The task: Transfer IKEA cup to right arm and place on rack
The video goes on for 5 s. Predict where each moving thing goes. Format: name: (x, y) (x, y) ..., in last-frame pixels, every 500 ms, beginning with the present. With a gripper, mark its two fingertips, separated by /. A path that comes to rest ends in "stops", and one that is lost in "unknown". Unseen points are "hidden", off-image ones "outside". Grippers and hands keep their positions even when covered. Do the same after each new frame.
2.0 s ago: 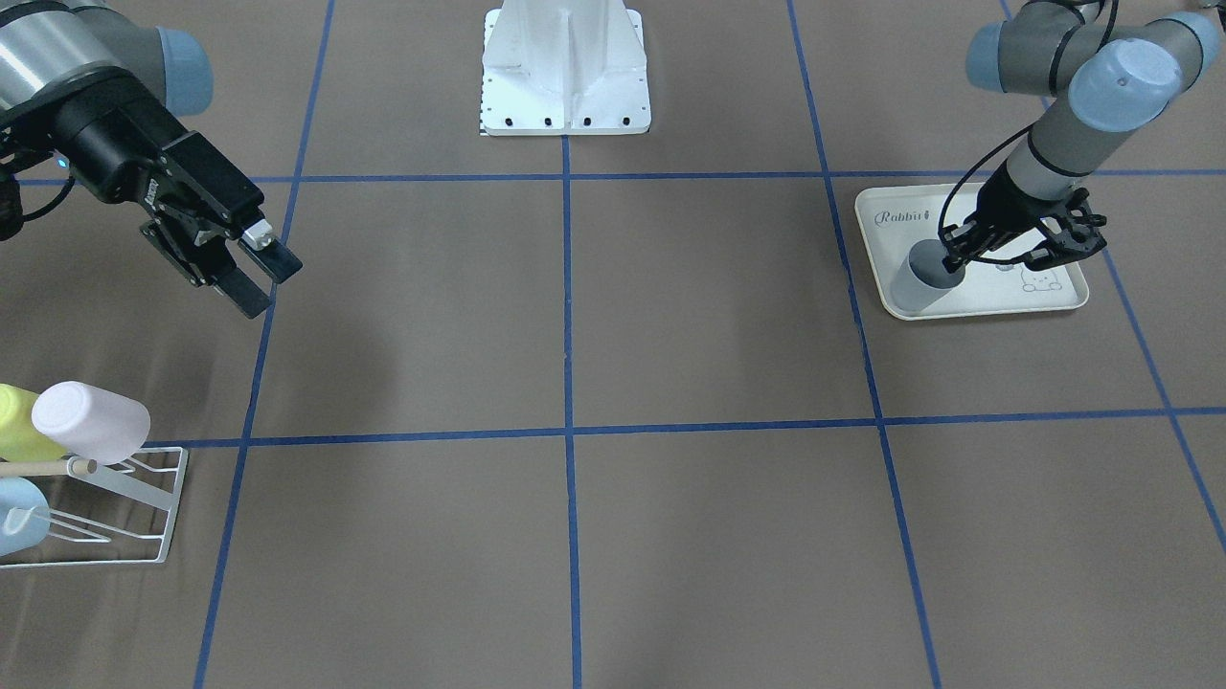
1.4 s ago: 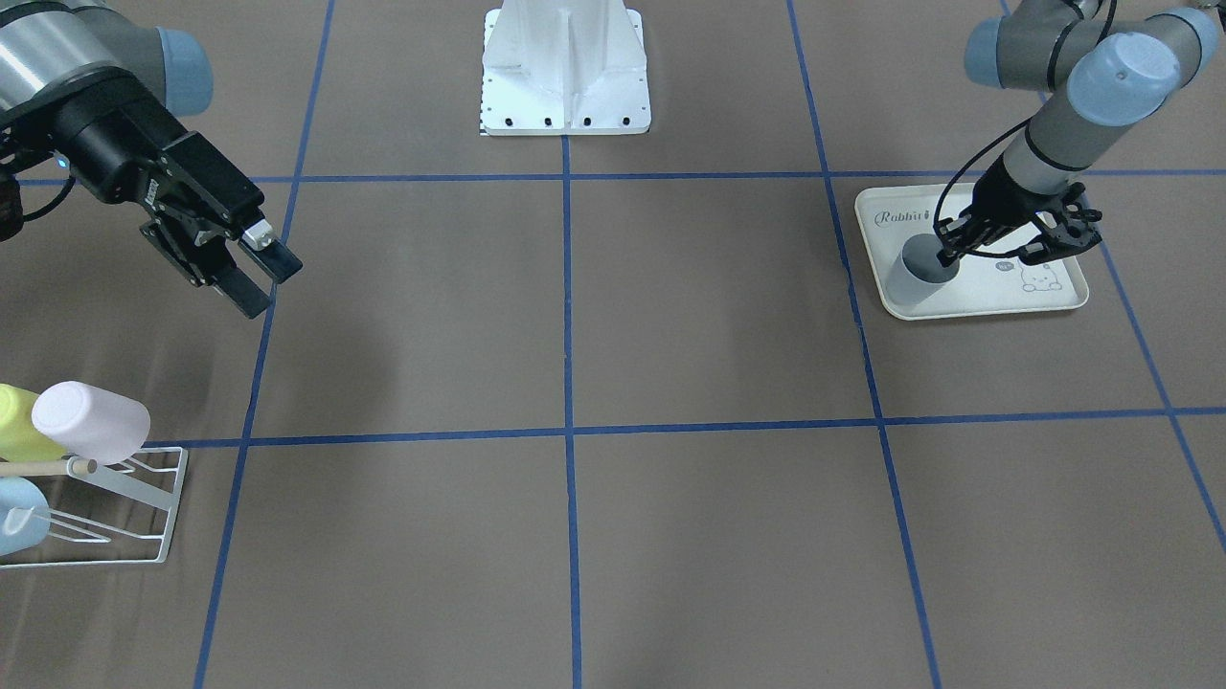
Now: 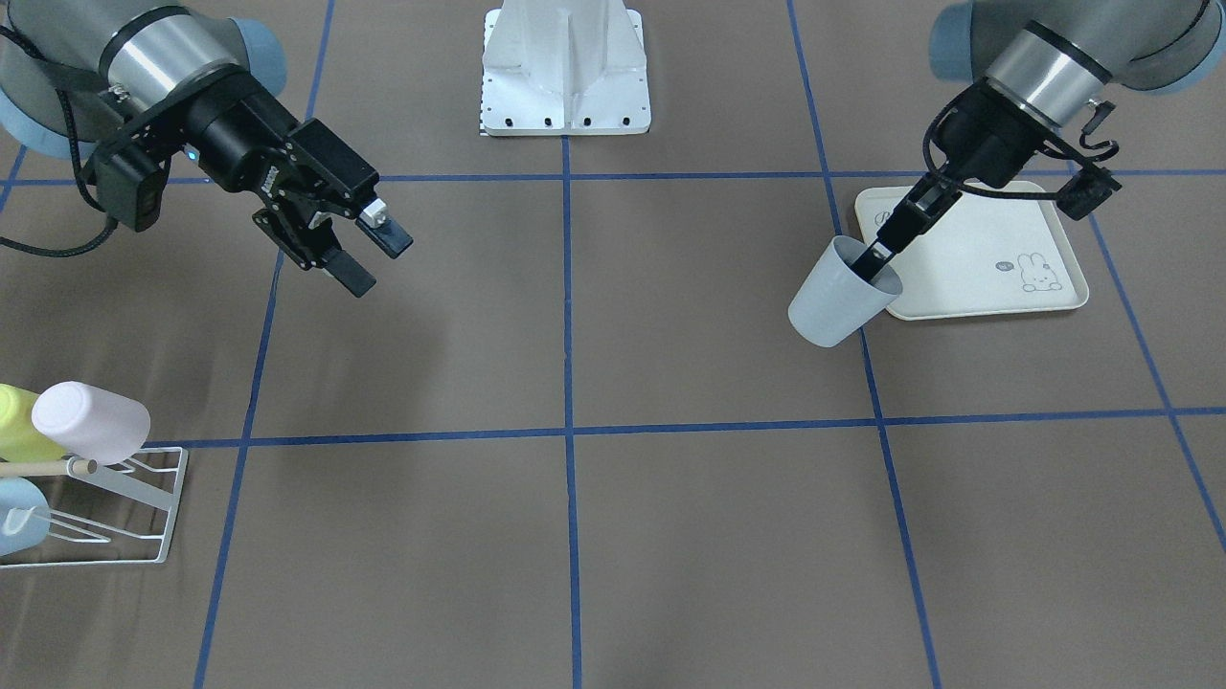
pale grey-blue cup: (841, 295) (800, 256) (759, 218) (719, 184) (694, 190) (669, 196) (656, 198) (645, 198) (635, 199) (620, 197) (613, 198)
robot's left gripper: (862, 274)/(861, 274) (796, 244)/(797, 244) (733, 186)/(734, 185) (712, 187)/(714, 186) (686, 193)/(688, 192) (665, 194)/(667, 194) (653, 199)/(655, 198) (641, 200)/(642, 199) (634, 197)/(636, 196) (621, 196)/(623, 195) (614, 192)/(615, 192)
robot's right gripper: (407, 251)/(373, 288) (500, 212)/(470, 254) (556, 185)/(533, 227) (579, 186)/(556, 223) (601, 189)/(576, 224) (618, 190)/(590, 225) stops

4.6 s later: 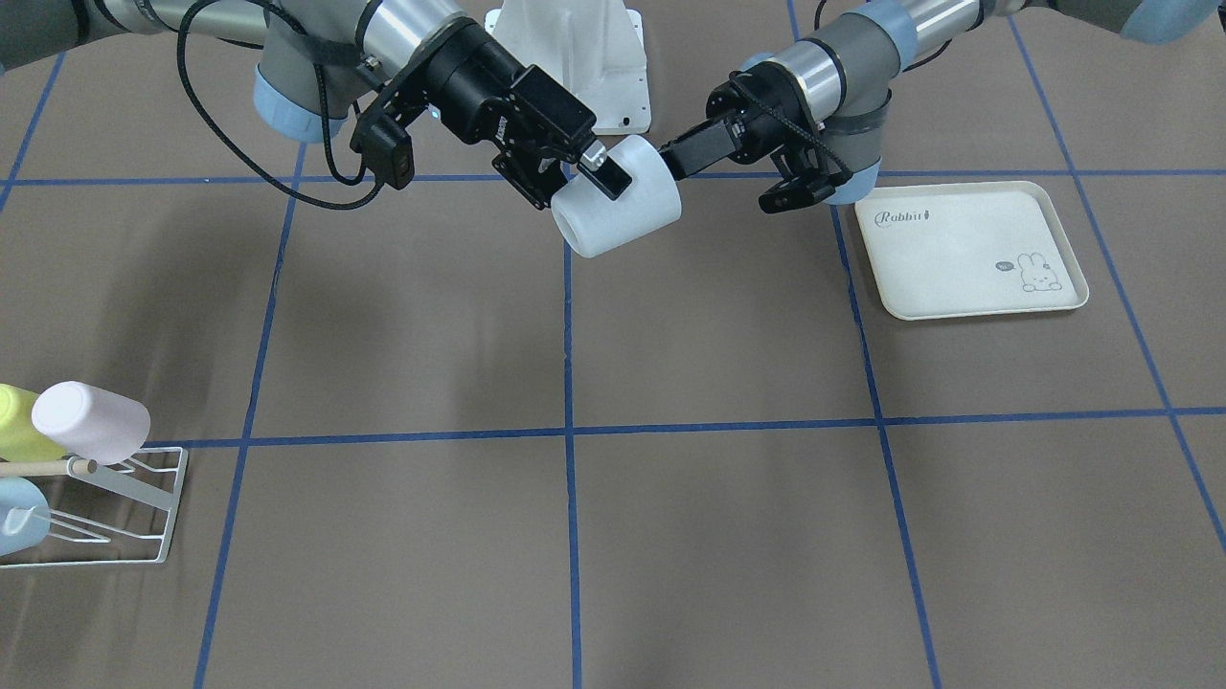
pale grey-blue cup: (617, 197) (612, 198) (608, 199) (554, 233) (426, 316) (294, 407) (172, 492) (107, 523) (42, 554) (0, 568) (0, 550)
robot's left gripper: (617, 195)/(619, 194) (614, 192)/(615, 192) (615, 197)/(628, 189) (620, 195)/(653, 172) (645, 225)/(668, 196) (682, 262)/(658, 227) (782, 257)/(722, 239) (894, 241)/(822, 238) stops
robot's right gripper: (622, 192)/(595, 226) (623, 194)/(597, 227) (623, 206)/(602, 230) (601, 219)/(579, 246) (472, 310)/(443, 337) (324, 407)/(273, 424) (175, 530)/(101, 528) (32, 607)/outside outside outside (11, 564)/outside

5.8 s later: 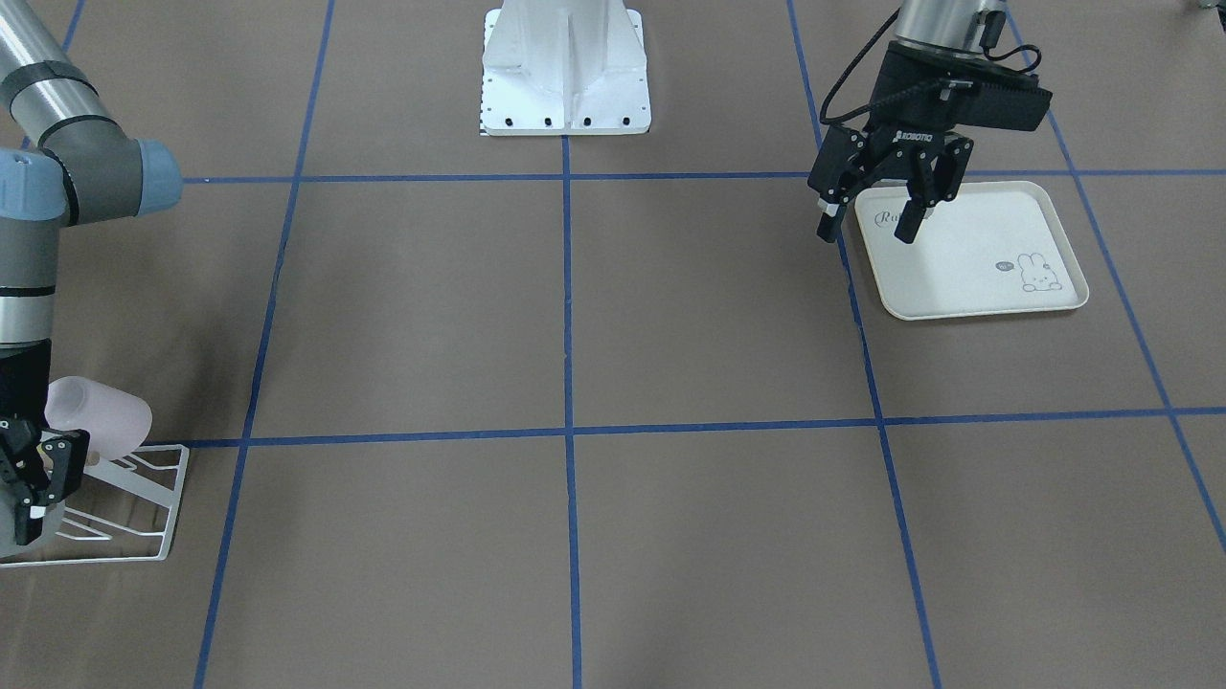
pale grey-blue cup: (0, 522) (3, 522) (5, 525) (3, 535) (0, 545) (5, 540) (11, 537) (17, 535) (23, 534) (31, 534) (35, 532)
robot's right gripper: (24, 539)/outside (43, 540)/outside (30, 546)/outside (13, 560)/outside (16, 570)/outside (27, 567)/outside (42, 562)/outside (43, 557)/outside (60, 550)/outside (63, 549)/outside (36, 560)/outside

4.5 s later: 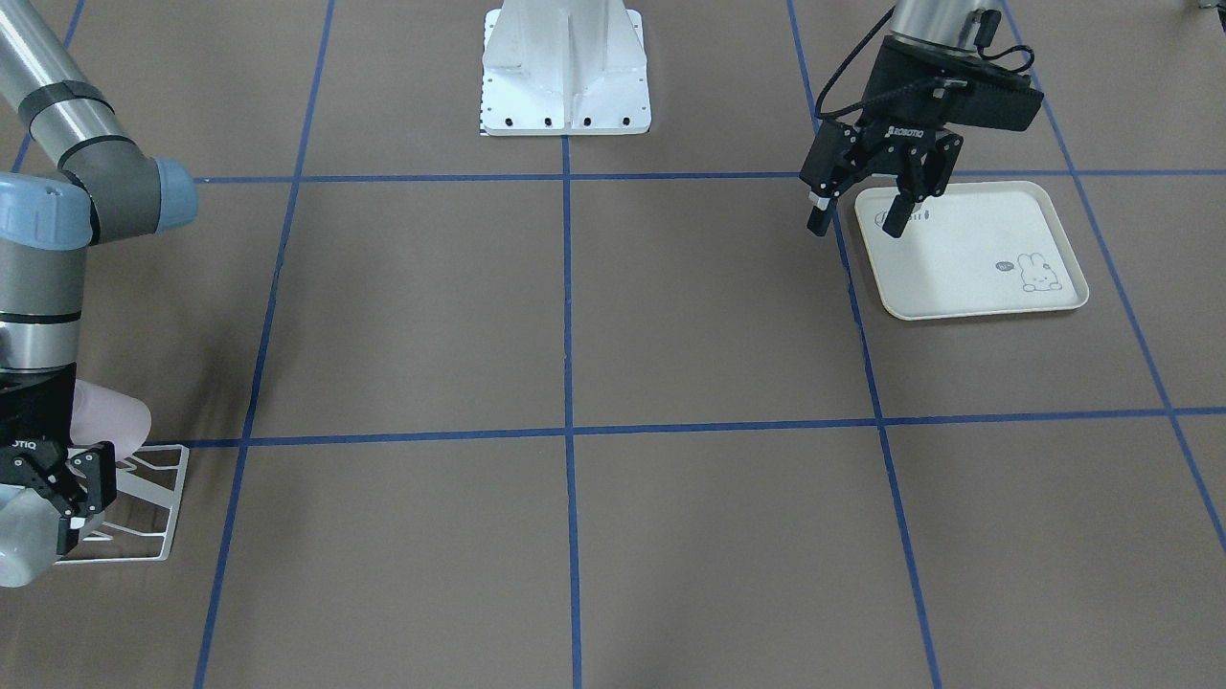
robot's left gripper: (890, 235)/(820, 233) (890, 235)/(820, 232) (912, 238)/(840, 237) (1074, 257)/(977, 261) outside/(1151, 247) outside outside outside outside stops
robot's right gripper: (63, 549)/outside (42, 558)/outside outside outside outside outside outside outside outside outside outside

